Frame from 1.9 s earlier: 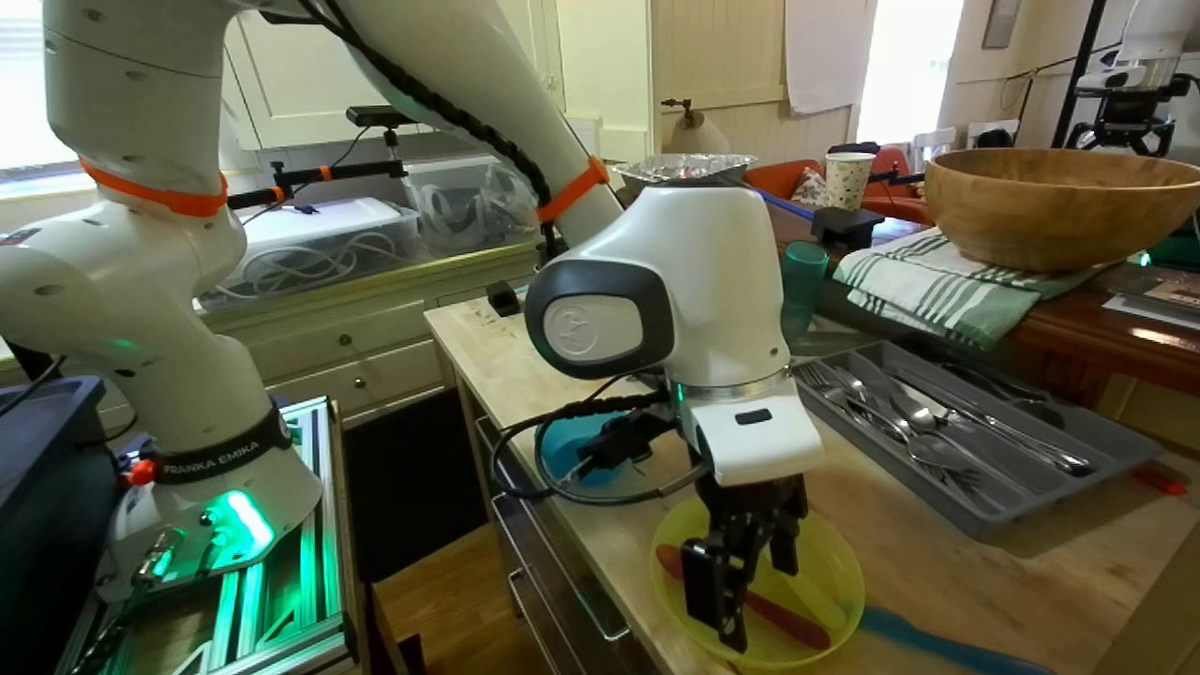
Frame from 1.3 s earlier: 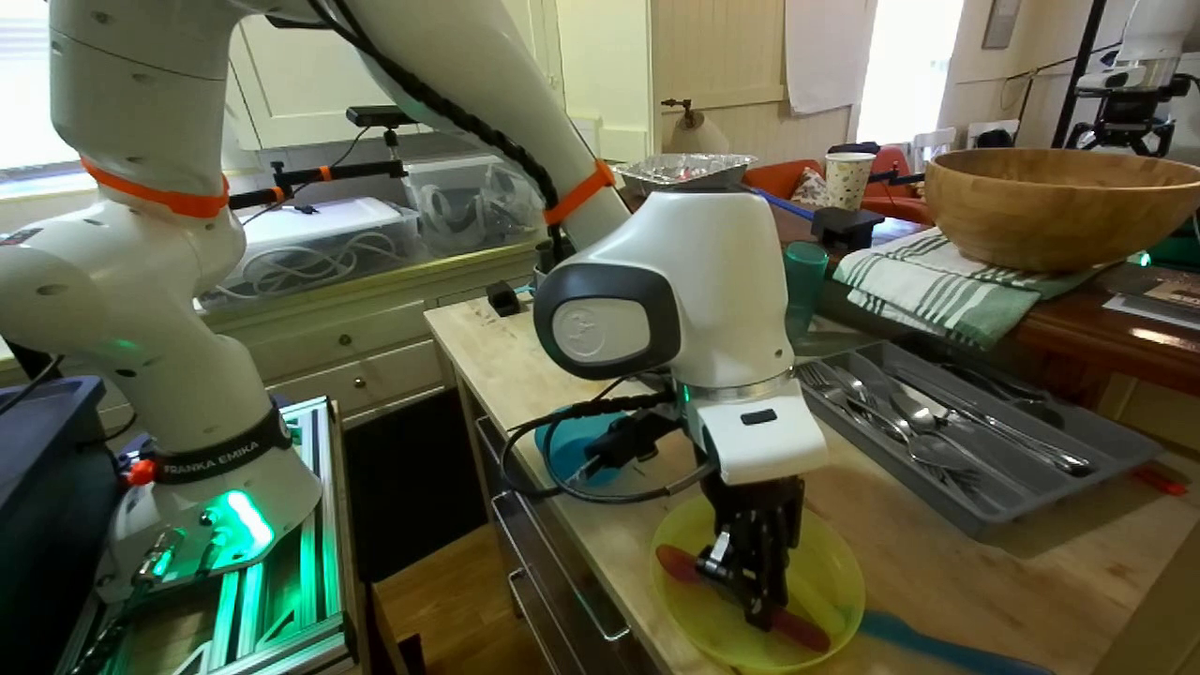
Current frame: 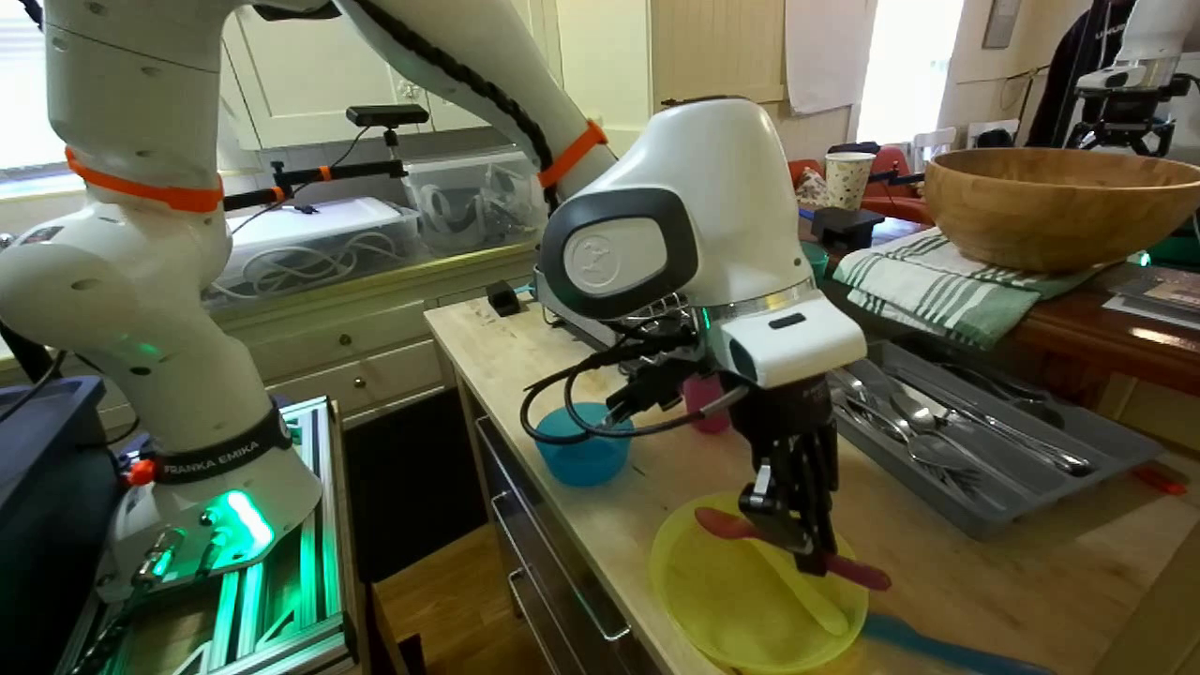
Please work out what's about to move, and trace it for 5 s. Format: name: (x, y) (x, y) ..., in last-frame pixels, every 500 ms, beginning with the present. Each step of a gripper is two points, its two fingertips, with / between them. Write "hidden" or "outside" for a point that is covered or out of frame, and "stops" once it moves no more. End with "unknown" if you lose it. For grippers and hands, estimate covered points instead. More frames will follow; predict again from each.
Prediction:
pink plastic spoon: (791, 549) (832, 434) (815, 349) (784, 321) (746, 319) (728, 315) (732, 318) (744, 324) (756, 330) (763, 334) (761, 392)
gripper: (813, 572)/(821, 555) (858, 444)/(860, 431) (841, 349)/(840, 339) (804, 317)/(802, 308) (764, 311)/(761, 302) (743, 310)/(740, 302) (747, 313)/(745, 305) (757, 313)/(754, 304) (767, 327)/(765, 319) (777, 331)/(775, 323) (776, 339)/(770, 314)

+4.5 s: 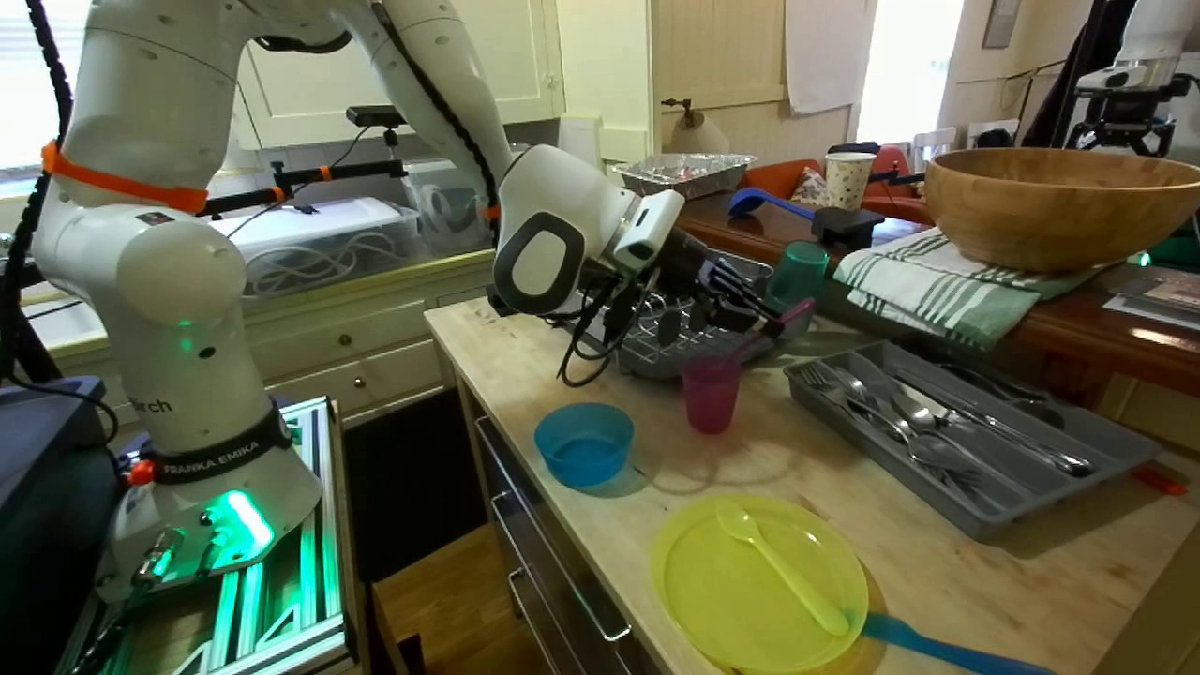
pink plastic spoon: (763, 334) (762, 393) (774, 405) stops
gripper: (777, 332)/(775, 323) (776, 339)/(770, 314) (773, 341)/(766, 305) (782, 341)/(776, 304) (784, 361)/(784, 320) (788, 389)/(803, 342) (774, 407)/(794, 360) (767, 411)/(785, 365) (769, 413)/(787, 366) (767, 409)/(780, 364) (774, 416)/(777, 368)

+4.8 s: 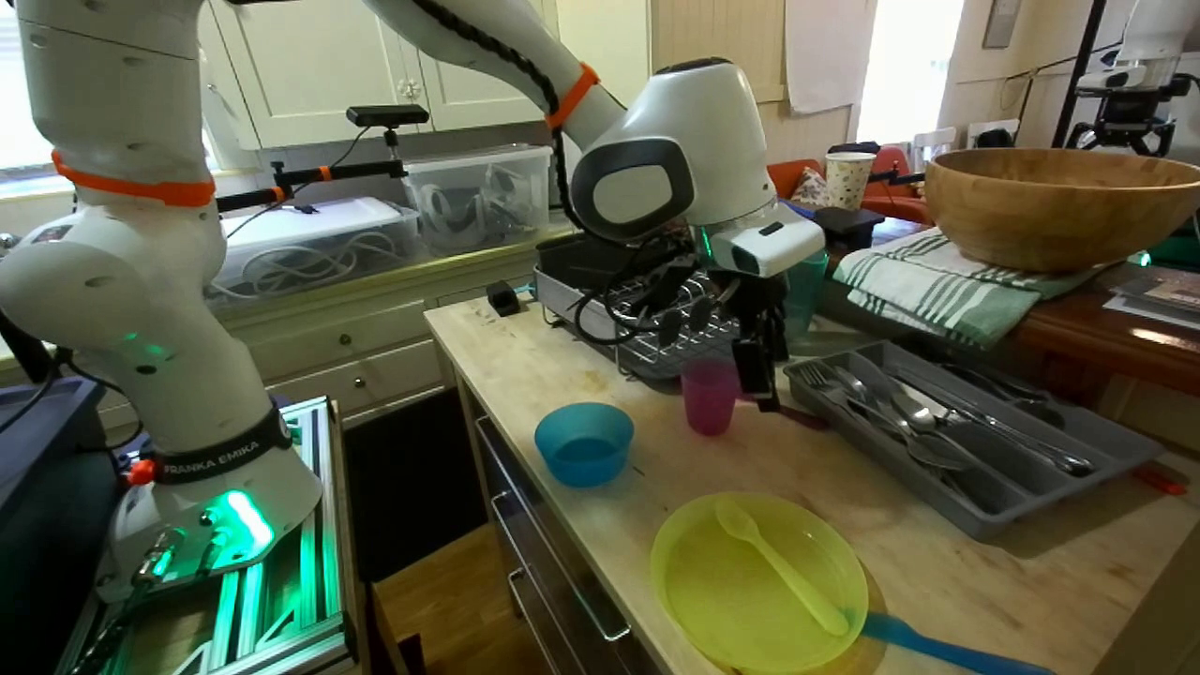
gripper: (771, 409)/(778, 363) (765, 418)/(761, 369) (746, 416)/(732, 369) (735, 418)/(724, 387) (723, 417)/(721, 412) (724, 422)/(718, 406) (731, 428)/(715, 386) (716, 423)/(703, 371) (716, 418)/(711, 362) (730, 403)/(730, 345) (733, 394)/(733, 348)

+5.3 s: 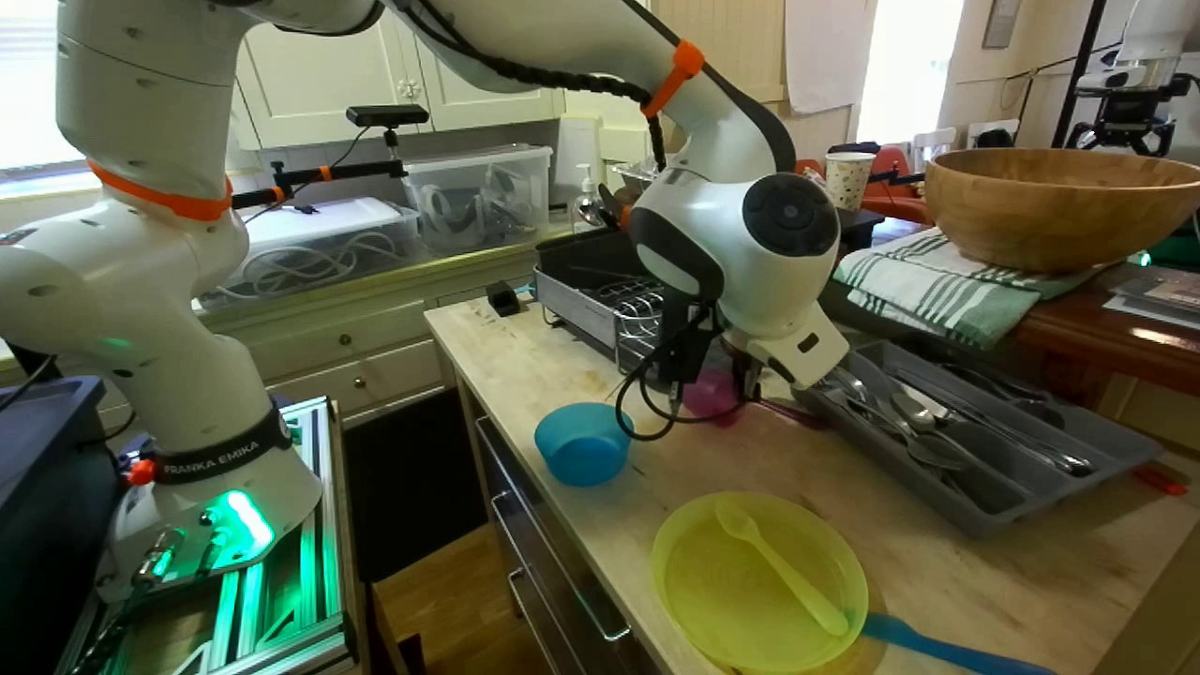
pink plastic cup: (713, 394) (713, 396) (718, 401) (767, 422) (782, 434) (787, 441) (776, 430) (753, 431) (760, 433) stops
gripper: (737, 390)/(738, 361) (742, 382)/(742, 380) (750, 382)/(749, 380) (794, 391)/(794, 389) (800, 396)/(800, 394) (806, 400)/(805, 397) (807, 413)/(800, 382) (800, 407)/(794, 359) (774, 391)/(774, 342) (742, 374)/(753, 328) (734, 371)/(756, 329)

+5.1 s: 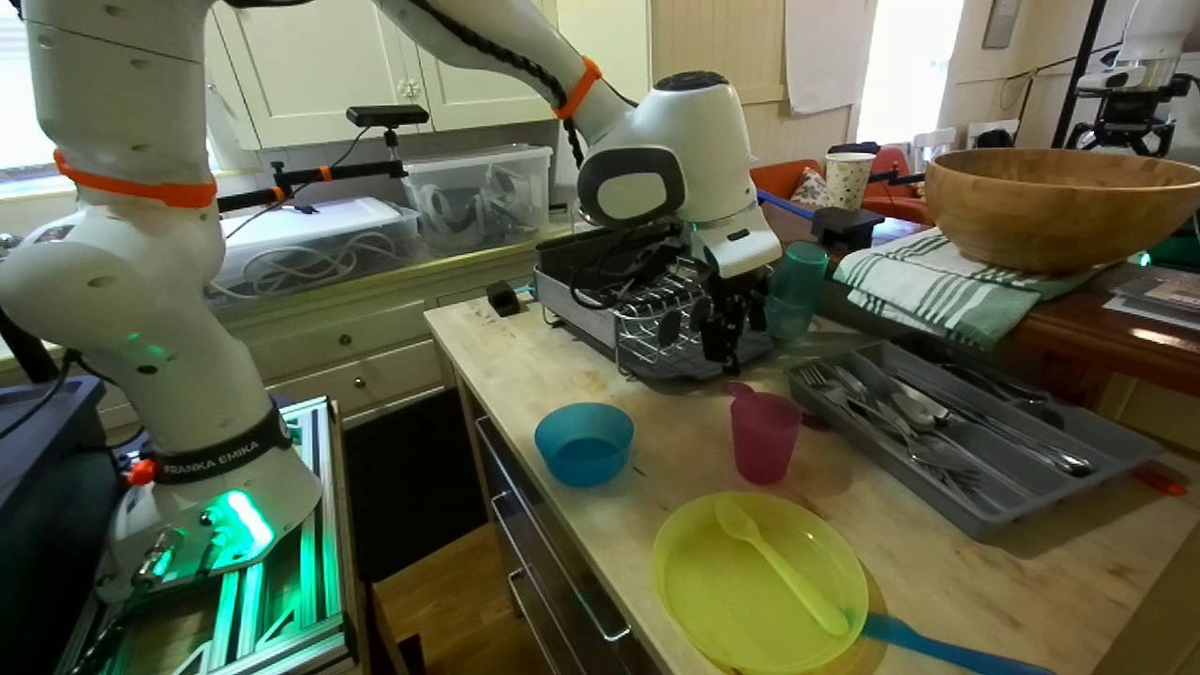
gripper: (733, 373)/(757, 332) (736, 384)/(762, 346) (738, 399)/(764, 363) (742, 410)/(765, 377) (753, 412)/(770, 386) (758, 407)/(763, 399) (755, 411)/(759, 404) (753, 397)/(755, 390) (757, 364)/(757, 356) (766, 389)/(764, 361) (769, 411)/(765, 373)

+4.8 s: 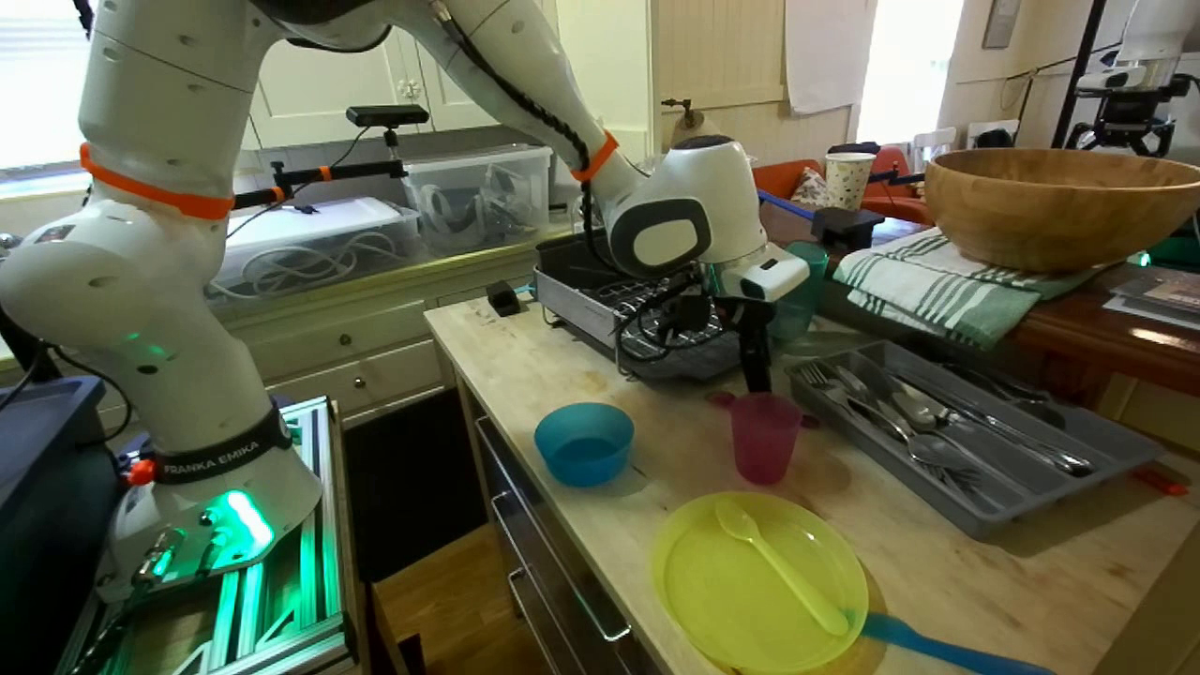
pink plastic spoon: (761, 409) (761, 409) (761, 409) (761, 409) (754, 412) (742, 415) (737, 407) (733, 382) (732, 359) (746, 347) (768, 349)
gripper: (767, 405)/(764, 368) (774, 413)/(770, 379) (776, 426)/(775, 387) (775, 424)/(776, 404) (772, 417)/(772, 410) (757, 421)/(756, 414) (752, 417)/(749, 410) (751, 386)/(747, 380) (745, 358)/(741, 352) (764, 346)/(760, 339) (785, 346)/(781, 339)

